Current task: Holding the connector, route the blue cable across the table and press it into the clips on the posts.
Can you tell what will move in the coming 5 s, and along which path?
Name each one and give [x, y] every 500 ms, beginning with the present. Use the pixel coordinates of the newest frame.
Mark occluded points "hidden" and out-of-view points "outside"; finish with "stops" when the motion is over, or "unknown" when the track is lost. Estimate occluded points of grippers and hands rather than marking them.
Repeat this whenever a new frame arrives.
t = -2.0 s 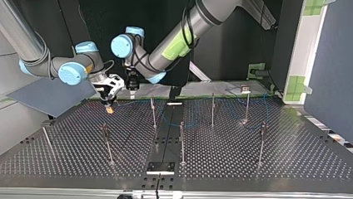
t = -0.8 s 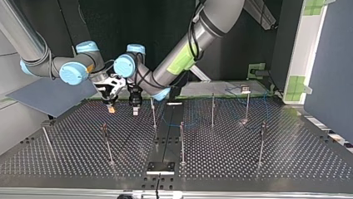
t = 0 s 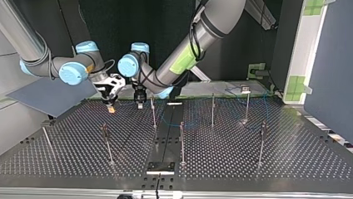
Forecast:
blue cable with connector: [201, 110] [200, 110] [196, 110] [188, 111] [183, 112] [182, 113] stops
robot's left gripper: [139, 107] [135, 105] [129, 108] [123, 105] [118, 112] [120, 129] [117, 131] [122, 135] [119, 125] [123, 111] [111, 98]
robot's right gripper: [115, 107] [109, 111] [99, 116] [91, 123] [88, 127] [87, 131] [85, 131] stops

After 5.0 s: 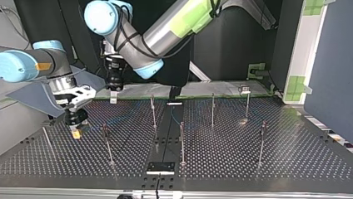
robot's left gripper: [111, 98] [103, 82] [114, 79] [122, 73] [131, 64] [140, 58] [151, 51] [162, 46] [172, 39] [184, 32] [197, 31]
robot's right gripper: [83, 131] [84, 131] [84, 131] [82, 132] [77, 133] [76, 134] [77, 133] [78, 133] stops

